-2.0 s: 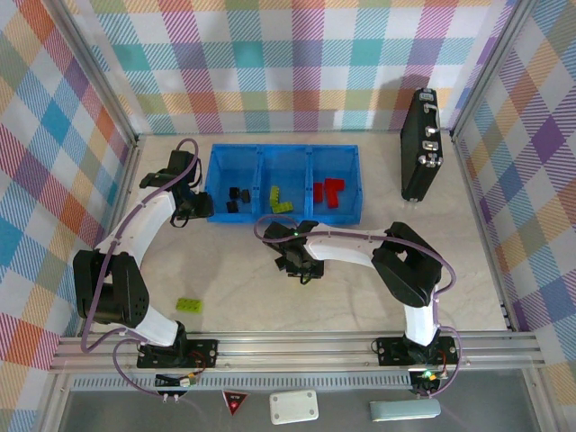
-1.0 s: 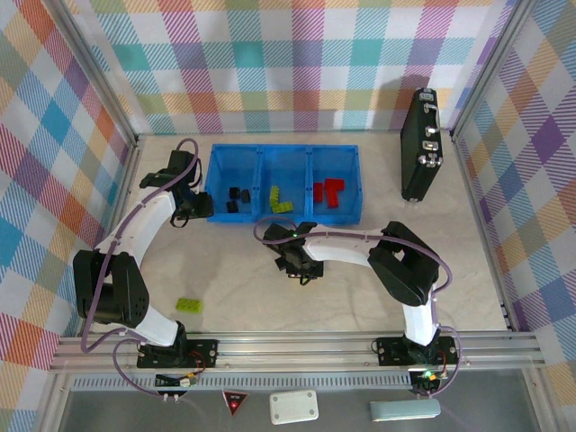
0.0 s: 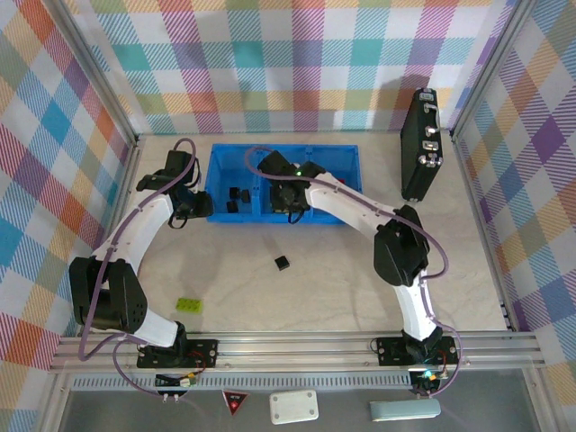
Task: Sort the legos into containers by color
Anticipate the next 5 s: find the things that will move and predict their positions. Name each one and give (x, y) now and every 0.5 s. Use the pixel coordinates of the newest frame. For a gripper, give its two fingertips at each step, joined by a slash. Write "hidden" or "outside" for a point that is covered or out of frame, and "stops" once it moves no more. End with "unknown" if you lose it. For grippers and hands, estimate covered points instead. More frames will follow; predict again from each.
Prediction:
robot's left gripper: (191, 211)/(205, 210) (191, 210)/(205, 208) (191, 210)/(205, 208) (191, 210)/(206, 208) (191, 210)/(206, 208) (192, 210)/(206, 208) (193, 211)/(207, 210) (194, 220)/(209, 218) (187, 256)/(202, 250) (179, 287)/(195, 275) (180, 310)/(197, 294)
robot's right gripper: (285, 204)/(290, 204) (285, 191)/(290, 191) (283, 189)/(288, 189) (281, 193)/(287, 193) (279, 193)/(286, 194) (275, 192)/(280, 192) (274, 182)/(280, 183) (290, 197)/(297, 197) (299, 212)/(306, 211) (305, 217)/(312, 217) (308, 211)/(315, 211)

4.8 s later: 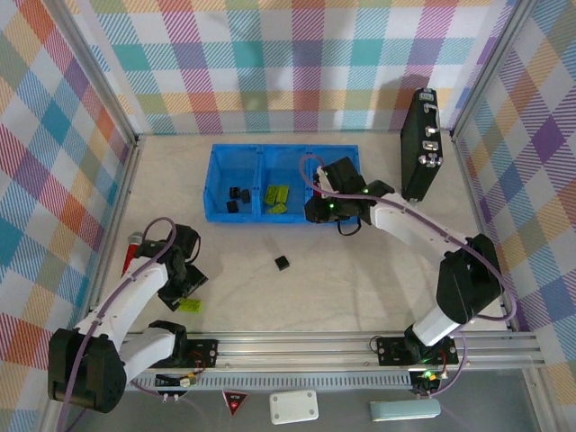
lime green lego brick: (189, 305) (189, 305) (190, 304) (191, 302) (194, 297) (198, 271) (215, 234) (249, 211) (280, 195) (294, 191) (294, 192)
robot's left gripper: (179, 302)/(196, 287) (182, 314)/(198, 297) (186, 312)/(197, 300) (187, 310)/(195, 301) (191, 301)/(198, 294) (195, 274)/(202, 267) (212, 232)/(221, 228) (247, 207)/(256, 205) (278, 196)/(286, 194) (293, 192)/(301, 191) (291, 195)/(299, 194)
robot's right gripper: (308, 214)/(315, 213) (308, 213)/(315, 213) (308, 213)/(315, 213) (308, 213)/(315, 213) (312, 219)/(319, 218) (324, 230)/(332, 230) (335, 235)/(344, 235) (352, 233)/(361, 233) (360, 233)/(370, 234) (366, 237)/(375, 238) (367, 237)/(376, 238)

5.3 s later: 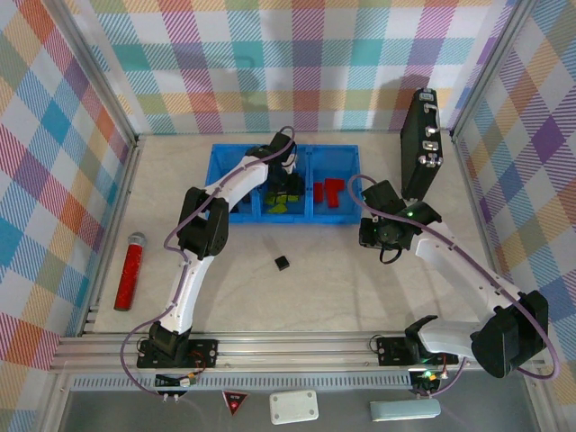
robot's left gripper: (290, 194)/(300, 193) (289, 192)/(300, 192) (280, 175)/(292, 174) (233, 187)/(245, 184) (216, 214)/(229, 210) (214, 236)/(228, 232) (225, 244)/(239, 241) (253, 254)/(268, 255) (269, 255)/(284, 259) (268, 258)/(281, 262) (266, 264)/(277, 268)
robot's right gripper: (366, 237)/(376, 239) (365, 237)/(375, 239) (349, 242)/(359, 243) (313, 248)/(323, 247) (289, 258)/(304, 256) (272, 265)/(292, 262) (263, 265)/(279, 264) (303, 252)/(320, 253) (333, 244)/(351, 247) (334, 246)/(353, 249) (333, 248)/(352, 252)

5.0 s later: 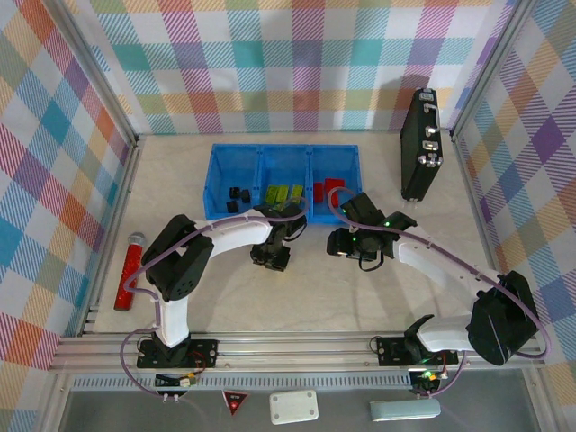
small black lego brick: (271, 263) (271, 263) hidden hidden hidden hidden hidden hidden (246, 177) stops
robot's left gripper: (266, 264)/(277, 268) (266, 264)/(275, 267) (264, 257)/(273, 259) (245, 230)/(254, 231) (231, 200)/(240, 200) (233, 186)/(242, 186) (236, 176)/(245, 175) (234, 176)/(247, 175) (226, 168)/(244, 165) (189, 175)/(221, 169) (155, 225)/(186, 215)
robot's right gripper: (333, 249)/(352, 252) (332, 249)/(351, 252) (333, 249)/(351, 252) (334, 249)/(353, 252) (335, 249)/(354, 252) (335, 250)/(355, 253) (336, 251)/(356, 255) (338, 252)/(358, 255) (348, 240)/(374, 243) (366, 220)/(400, 223) (385, 216)/(418, 220)

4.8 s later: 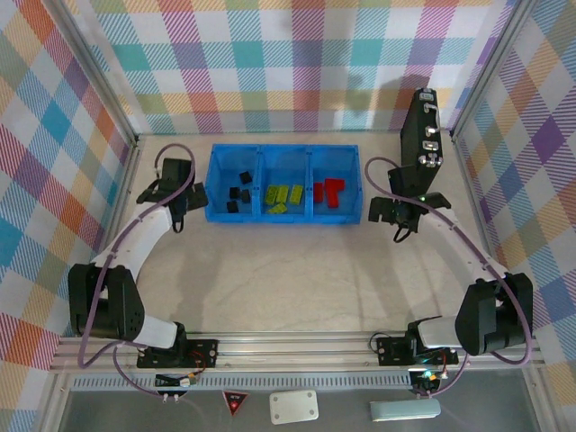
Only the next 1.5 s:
robot's left gripper: (161, 204)/(193, 195) (163, 230)/(193, 222) (176, 218)/(205, 212) (184, 215)/(214, 213)
robot's right gripper: (378, 213)/(412, 217) (388, 222)/(420, 224) (385, 207)/(416, 209) (382, 207)/(413, 209)

